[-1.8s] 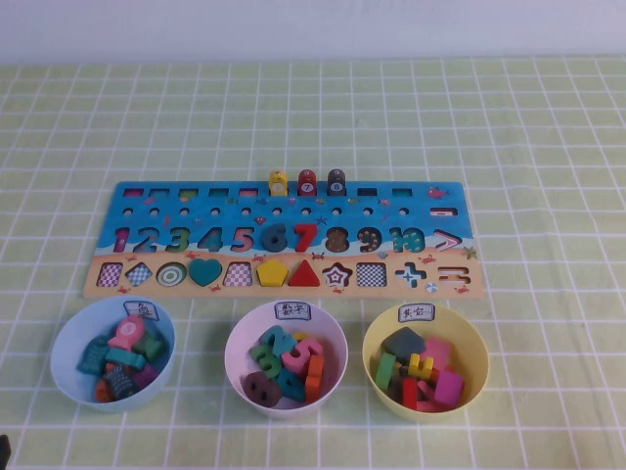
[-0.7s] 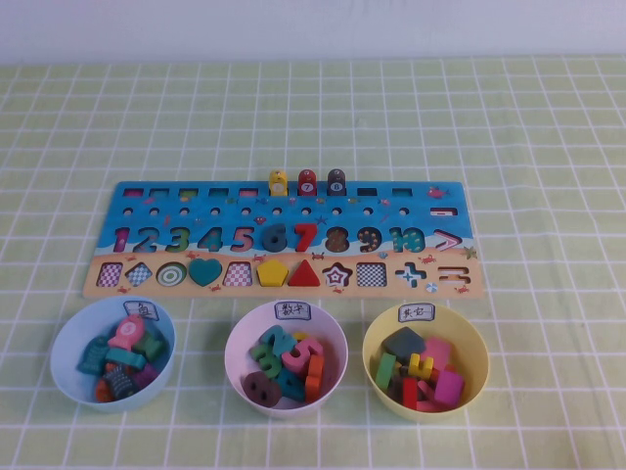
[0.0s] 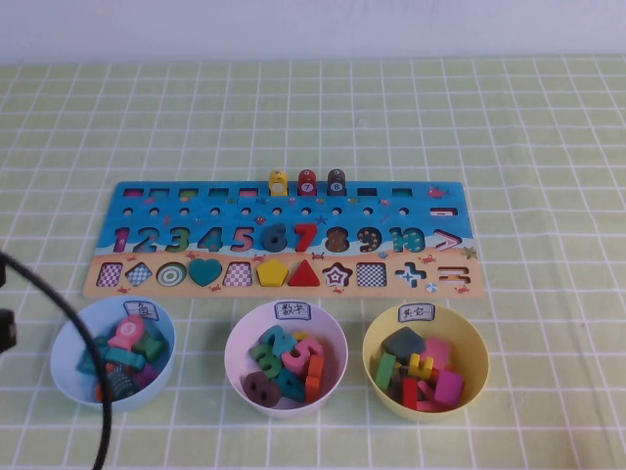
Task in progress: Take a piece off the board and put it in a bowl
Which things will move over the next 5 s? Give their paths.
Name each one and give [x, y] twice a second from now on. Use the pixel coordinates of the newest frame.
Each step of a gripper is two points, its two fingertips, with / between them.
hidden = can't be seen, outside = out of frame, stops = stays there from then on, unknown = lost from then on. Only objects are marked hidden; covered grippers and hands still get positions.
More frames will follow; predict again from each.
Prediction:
robot's left gripper: [14, 307]/[14, 307] [66, 259]/[66, 259] [121, 228]/[121, 228] [203, 251]/[208, 254] [192, 285]/[233, 303] [183, 292]/[225, 307] [195, 304]/[235, 319] [202, 303]/[226, 312] [201, 300]/[226, 309] [190, 270]/[215, 280] [132, 311]/[161, 325]

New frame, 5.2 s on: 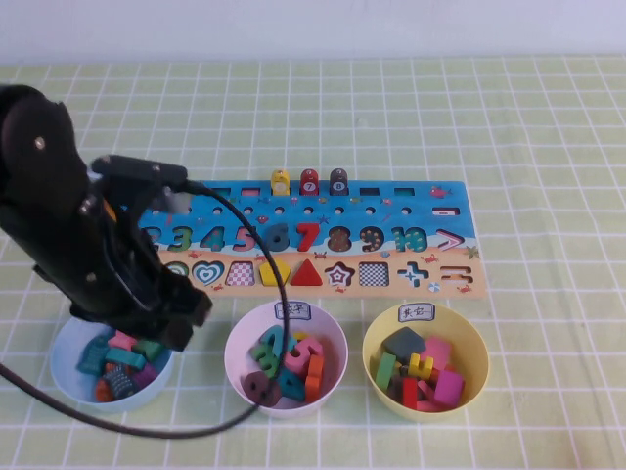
robot's left gripper: [153, 361]/[183, 372] [273, 366]/[297, 389] [378, 355]/[396, 380] [385, 367]/[399, 395] [374, 340]/[390, 367] [314, 348]/[314, 349] [243, 390]/[244, 390] [195, 412]/[195, 412] [141, 373]/[141, 373] [2, 421]/[3, 421] outside

